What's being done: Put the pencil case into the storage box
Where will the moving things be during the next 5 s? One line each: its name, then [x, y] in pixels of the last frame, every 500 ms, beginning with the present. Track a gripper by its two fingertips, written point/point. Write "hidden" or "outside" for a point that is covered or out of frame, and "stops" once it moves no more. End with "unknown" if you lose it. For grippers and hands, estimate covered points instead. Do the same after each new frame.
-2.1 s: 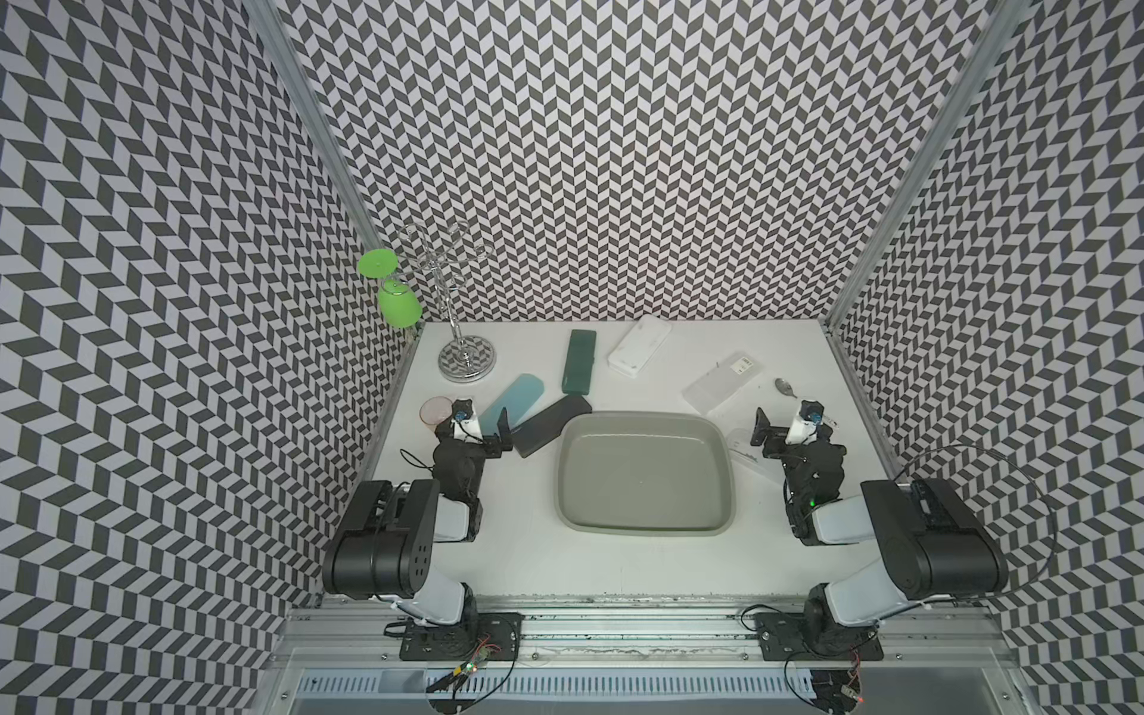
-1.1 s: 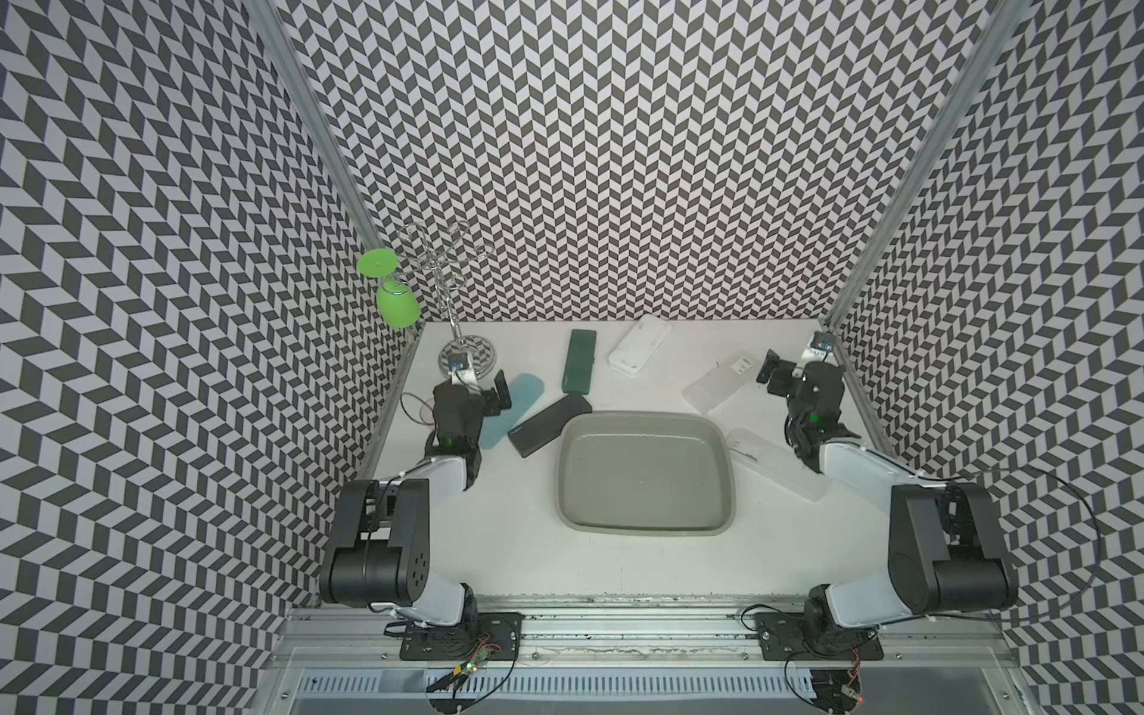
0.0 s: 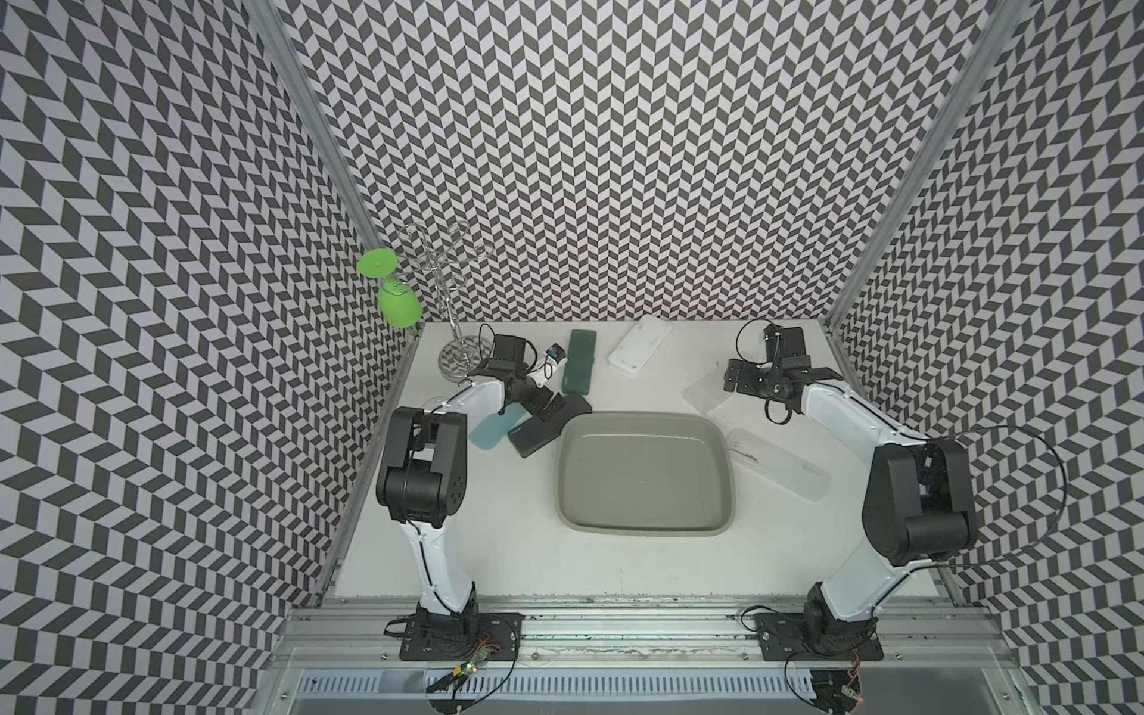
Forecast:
black pencil case: [551, 425] [551, 425] [551, 425] [551, 426] [555, 430] [554, 431] [543, 415] [614, 438] [617, 474] [613, 486] [613, 486]
robot's left gripper: [537, 380]/[563, 405] [539, 391]/[565, 417] [552, 385]/[579, 408] [539, 391]/[571, 408] [536, 417]/[568, 437] [551, 414]/[574, 428] [533, 403]/[561, 413] [610, 404]/[643, 406] [601, 472]/[634, 470] [585, 464]/[629, 463] [562, 417]/[609, 417]
robot's right gripper: [726, 375]/[767, 384] [725, 373]/[766, 381] [725, 388]/[766, 396] [724, 385]/[765, 393] [722, 396]/[762, 404] [722, 396]/[764, 404] [721, 396]/[761, 404] [723, 396]/[763, 404] [725, 417]/[767, 425] [726, 425]/[768, 432] [720, 455]/[760, 463]

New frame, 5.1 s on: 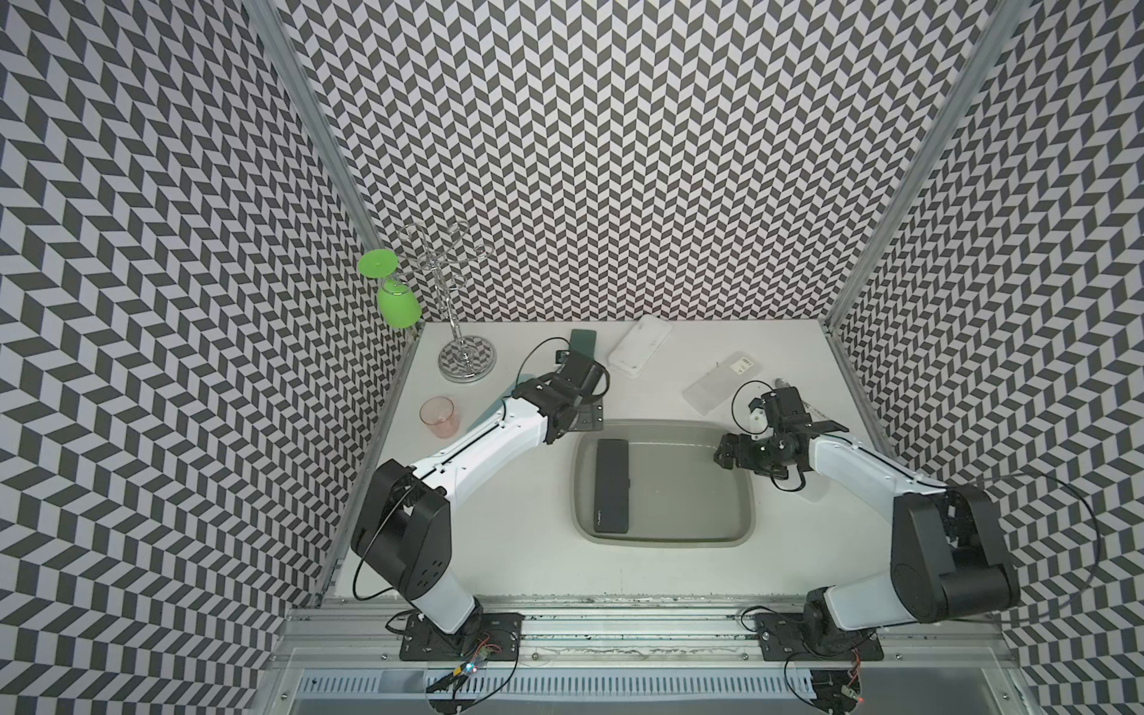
black pencil case: [613, 486] [601, 488] [592, 490] stops
light blue pencil case: [506, 411] [503, 408] [498, 406] [498, 408] [499, 411] [499, 411] [503, 410] [539, 425] [582, 444] [626, 463] [634, 485]
grey storage box: [663, 481] [650, 481] [641, 481] stops
robot's left gripper: [544, 413]/[589, 412] [487, 396]/[525, 406] [486, 385]/[521, 398] [487, 388]/[524, 394] [485, 395]/[525, 396] [479, 414]/[518, 409] [488, 412]/[517, 408] [507, 395]/[539, 389] [603, 451]/[637, 442] [616, 467]/[649, 458] [615, 488]/[649, 482]
robot's right gripper: [714, 459]/[752, 466] [680, 443]/[714, 454] [674, 435]/[708, 445] [675, 428]/[710, 438] [675, 428]/[710, 438] [675, 430]/[711, 438] [677, 432]/[713, 439] [682, 422]/[719, 429] [702, 427]/[739, 436] [704, 437]/[741, 446] [705, 441]/[742, 449]

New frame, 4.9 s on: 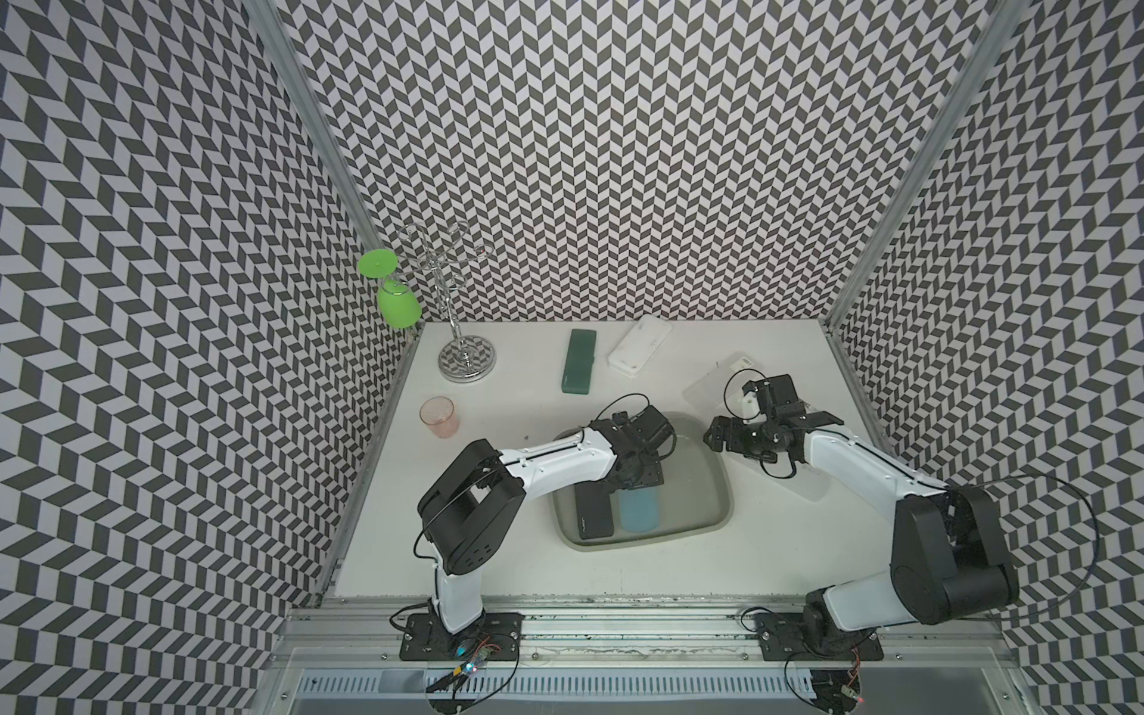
robot's left gripper: [618, 482]/[652, 475] [600, 487]/[644, 482] [594, 420]/[639, 418] [548, 357]/[585, 361] [561, 359]/[596, 365] [564, 363]/[592, 366] [560, 340]/[595, 338] [559, 364]/[596, 364] [550, 354]/[586, 356] [552, 361]/[585, 362] [553, 364]/[580, 365]

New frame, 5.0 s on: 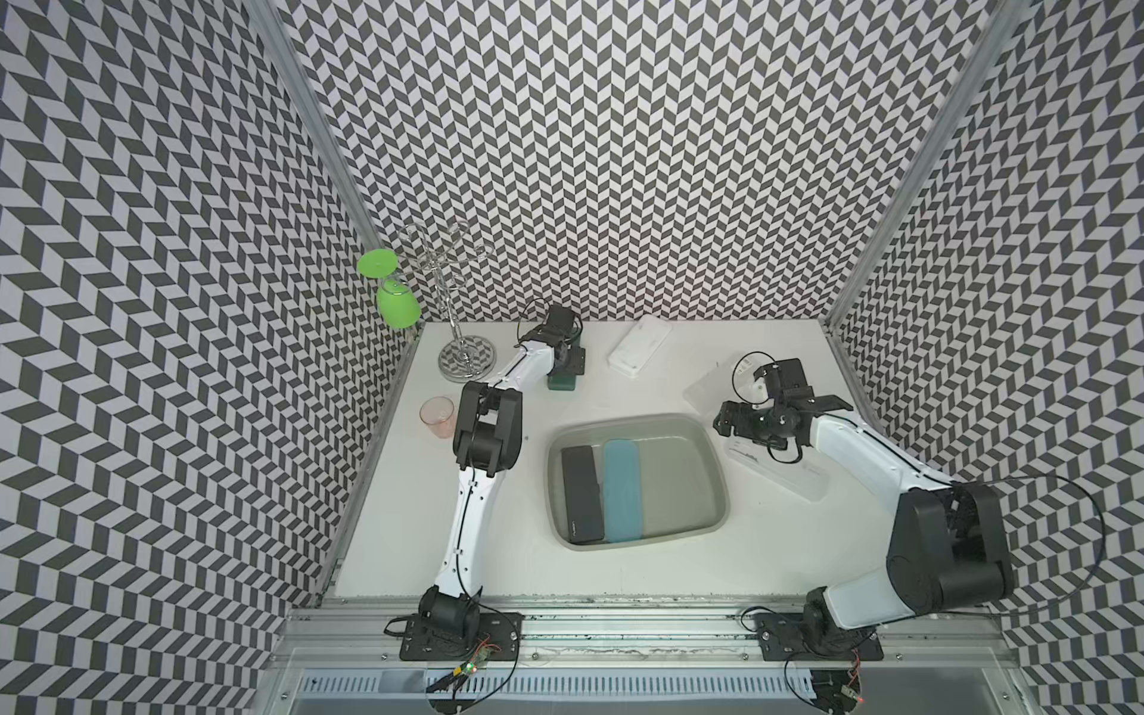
dark green pencil case: [565, 357] [597, 347] [620, 424] [631, 465] [630, 470] [633, 463] [644, 473] [660, 504] [667, 507] stops
robot's left gripper: [553, 363]/[580, 364] [586, 358]/[618, 357] [606, 436]/[639, 436] [615, 470]/[649, 471] [614, 481]/[649, 485] [614, 469]/[648, 473] [640, 488]/[675, 493] [641, 518]/[678, 521] [637, 502]/[686, 507] [537, 452]/[582, 446] [532, 486]/[570, 483]
robot's right gripper: [715, 424]/[754, 435] [714, 422]/[753, 433] [710, 430]/[747, 439] [709, 435]/[746, 443] [709, 435]/[747, 443] [710, 438]/[748, 446] [711, 439]/[749, 447] [713, 447]/[751, 454] [715, 444]/[753, 451] [674, 461]/[706, 462] [663, 480]/[693, 482]

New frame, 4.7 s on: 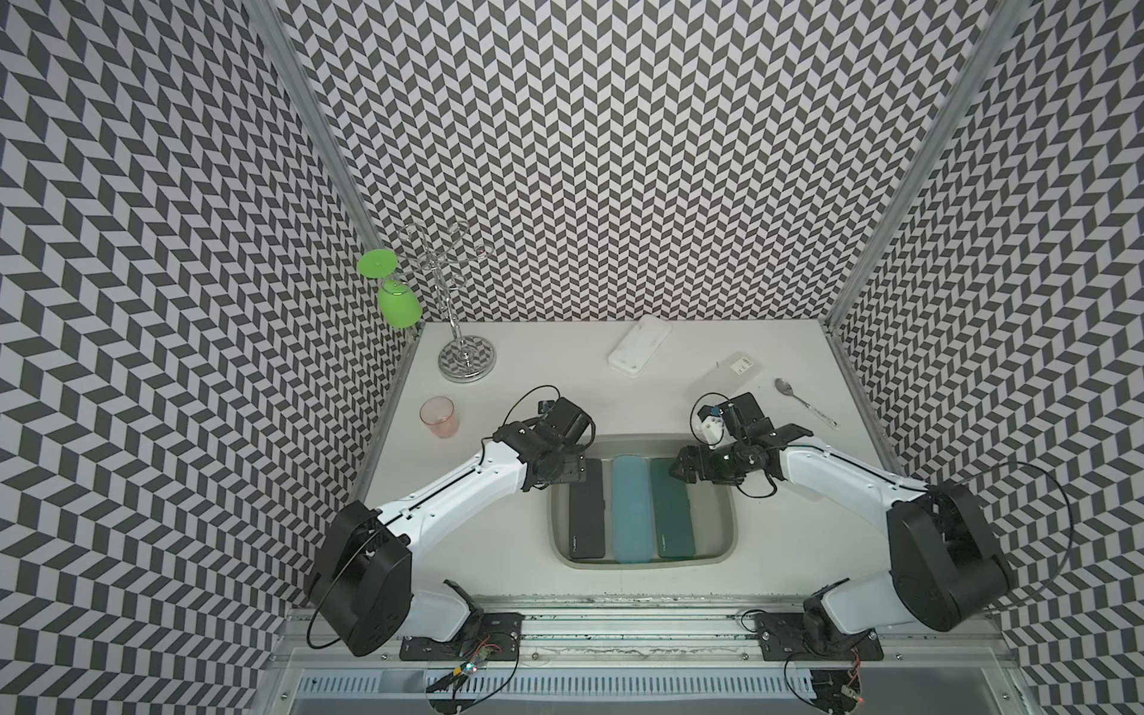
black pencil case: [586, 508] [587, 505] [588, 504] [585, 491] [577, 463] stops
light blue pencil case: [633, 509] [628, 508] [626, 508] [621, 493] [610, 463] stops
dark green pencil case: [672, 508] [666, 508] [662, 507] [656, 492] [643, 461] stops
grey storage box: [643, 500] [645, 499] [645, 499] [640, 484] [627, 454] [627, 452] [627, 450] [624, 452] stops
long translucent pencil case: [778, 465] [778, 465] [778, 465] [778, 465] [778, 465] [778, 465] [778, 465] [782, 470] [786, 475] [792, 480] [799, 487]
robot's left gripper: [536, 470]/[575, 467] [537, 484]/[574, 480] [545, 482]/[573, 478] [535, 476]/[562, 472] [526, 429]/[551, 427] [521, 401]/[556, 396] [525, 406]/[562, 398] [521, 426]/[558, 418] stops
robot's right gripper: [671, 473]/[702, 475] [656, 489]/[685, 491] [644, 477]/[673, 480] [642, 443]/[671, 443] [634, 421]/[663, 421] [708, 404]/[749, 404] [733, 429]/[773, 417] [739, 464]/[777, 446] [718, 425]/[743, 418] [717, 443]/[757, 437] [752, 456]/[796, 450]

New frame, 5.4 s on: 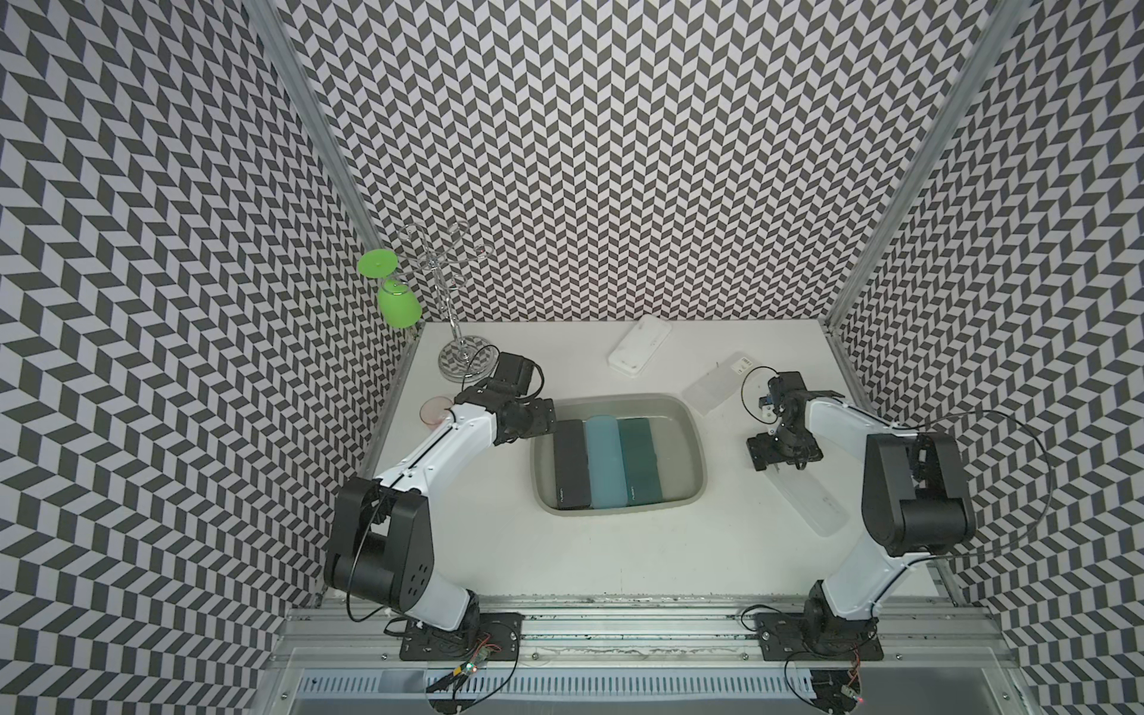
long translucent pencil case: [801, 488] [769, 462] [744, 434] [747, 434] [741, 434] [720, 425] [688, 413] [671, 434] [667, 438] stops
robot's left gripper: [515, 429]/[552, 421] [516, 432]/[552, 425] [511, 428]/[550, 420] [509, 415]/[548, 403] [505, 412]/[544, 396] [506, 419]/[545, 403] [507, 422]/[546, 406] [516, 423]/[555, 409] stops
robot's right gripper: [757, 466]/[797, 460] [736, 424]/[766, 424] [721, 427]/[760, 427] [723, 432]/[760, 432] [720, 429]/[751, 429] [711, 411]/[741, 415] [664, 404]/[693, 407] [653, 426]/[682, 428] [649, 430]/[678, 431] [650, 432]/[684, 431] [652, 414]/[686, 412]

